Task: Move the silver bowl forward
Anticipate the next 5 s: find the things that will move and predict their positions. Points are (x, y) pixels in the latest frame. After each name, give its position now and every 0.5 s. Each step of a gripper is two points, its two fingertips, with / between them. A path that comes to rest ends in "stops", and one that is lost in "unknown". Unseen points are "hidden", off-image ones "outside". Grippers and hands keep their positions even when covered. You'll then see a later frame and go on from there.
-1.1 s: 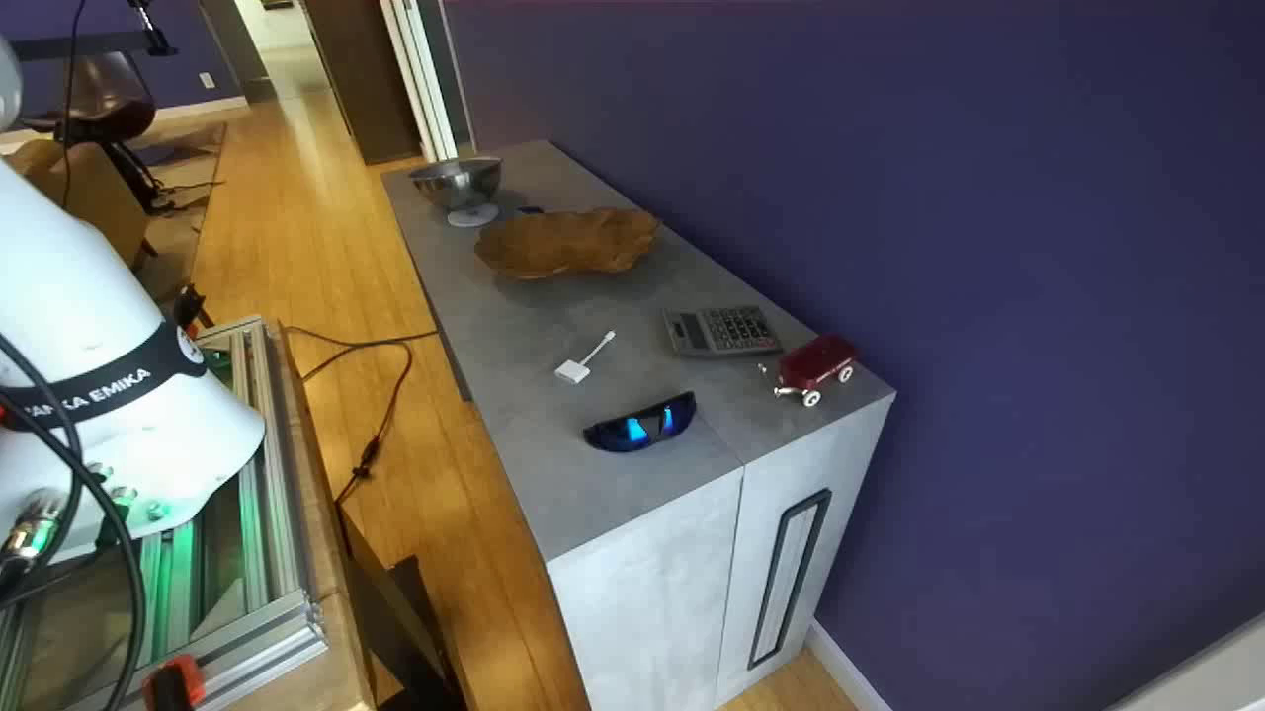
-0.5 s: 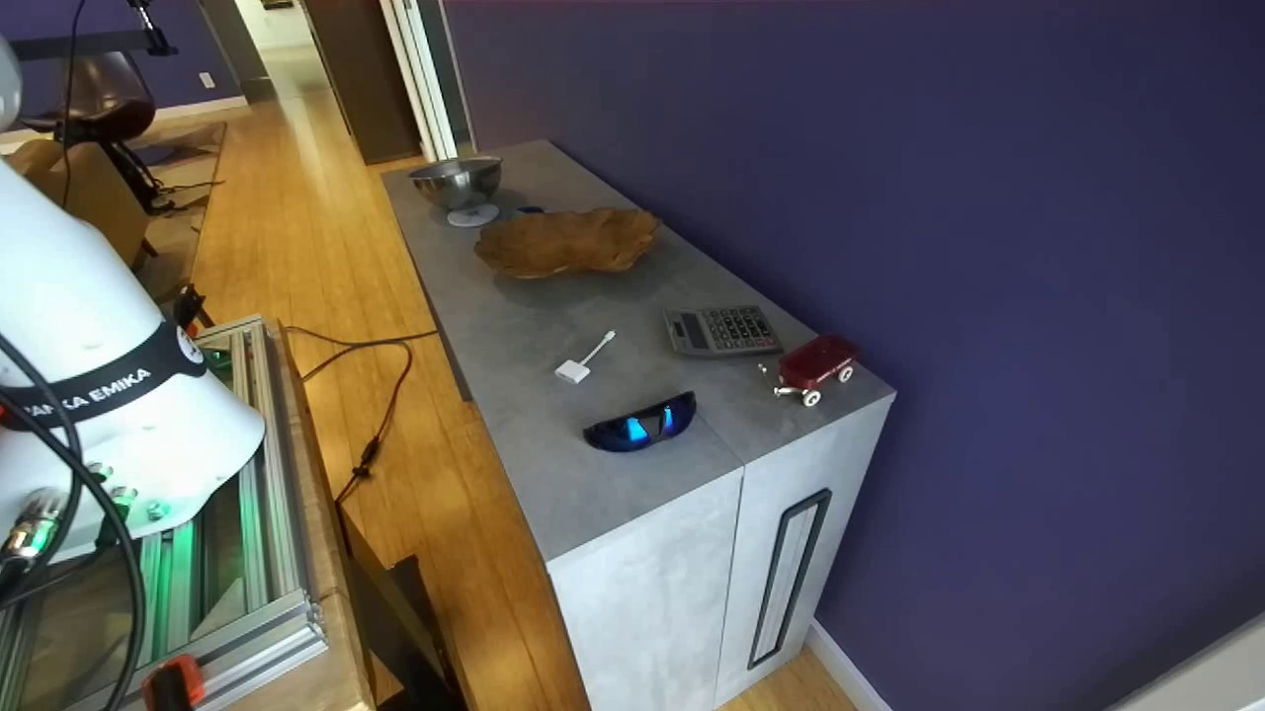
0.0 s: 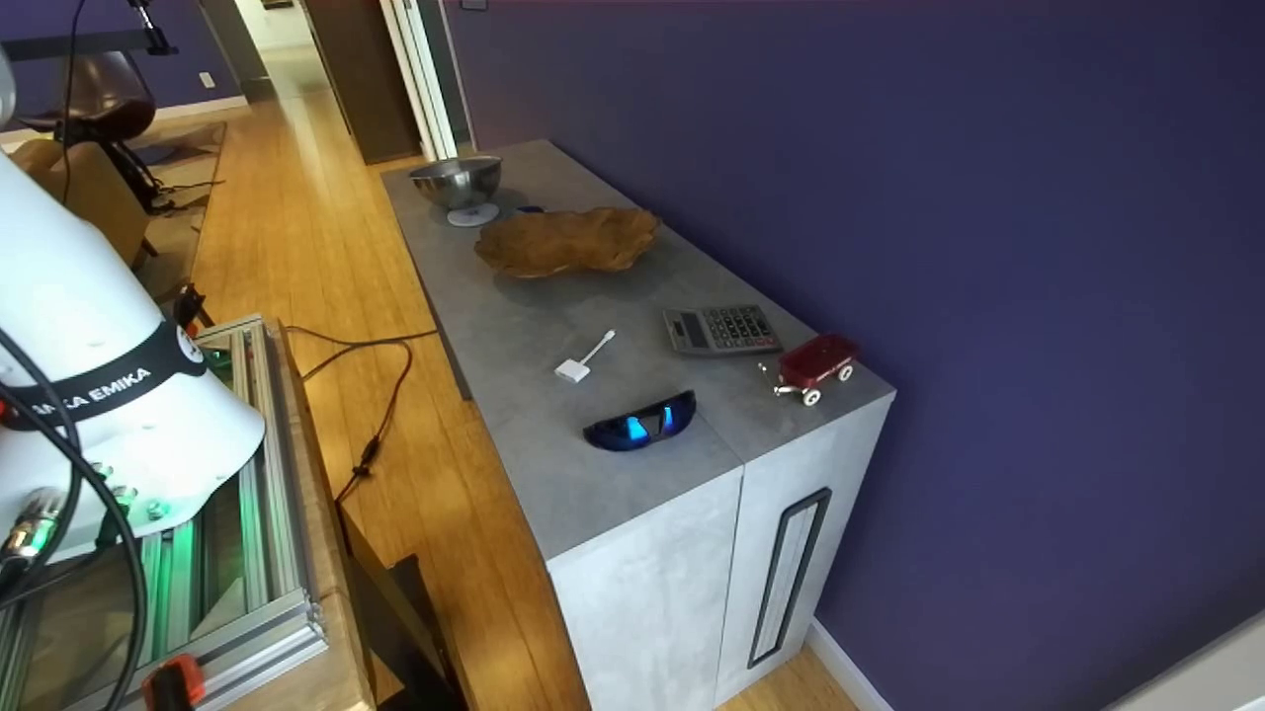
silver bowl: (457, 184) (457, 184) (457, 184) (457, 184) (457, 184) (457, 184) (457, 184) (457, 184) (454, 182) (456, 167) (476, 140)
gripper: (477, 8)/outside (408, 41)/(370, 37) (407, 41)/(365, 35) (408, 112)/(384, 86) (430, 132)/(409, 109) (440, 142)/(420, 120) (450, 172)/(434, 157) (469, 185)/(459, 173) (470, 188)/(468, 185) (460, 172)/(459, 170) (483, 157)/(482, 154)

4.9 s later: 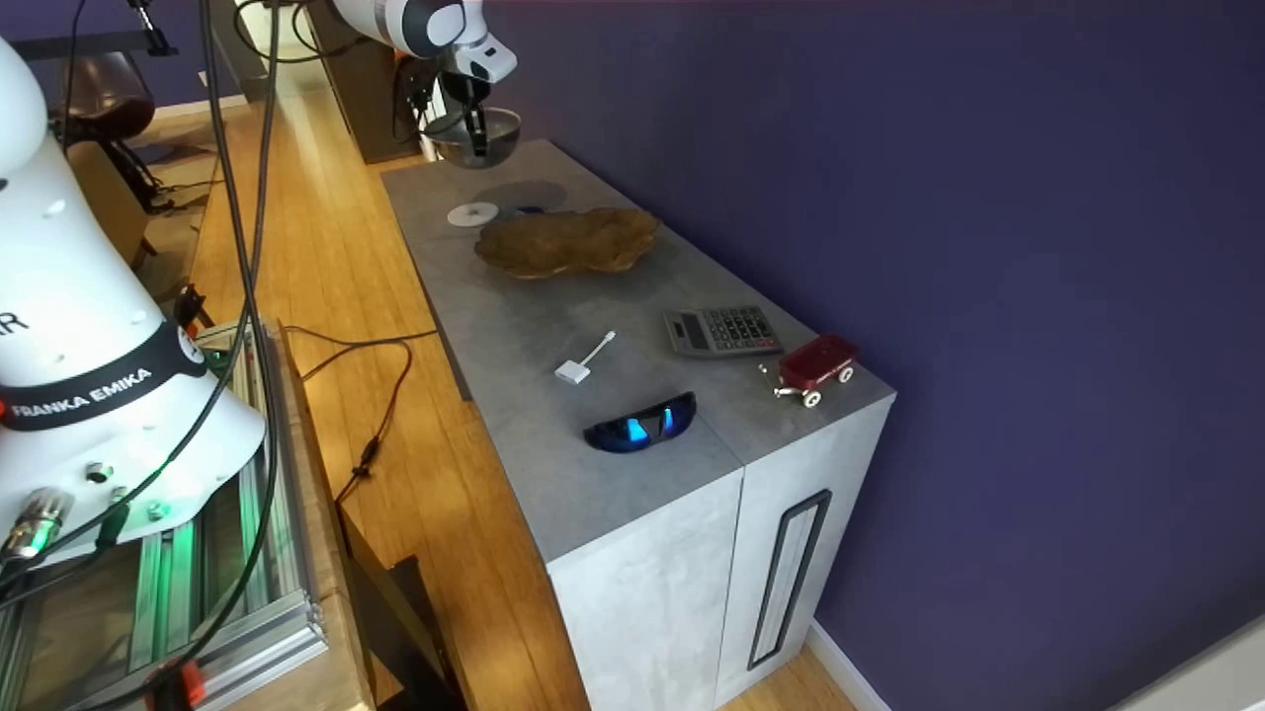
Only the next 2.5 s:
silver bowl: (474, 138) (485, 149) (524, 156) (536, 161) (544, 170) (544, 173)
gripper: (481, 155)/(480, 153) (482, 168)/(482, 165) (520, 176)/(520, 174) (532, 180)/(532, 177) (537, 188)/(537, 185) (527, 179)/(530, 161)

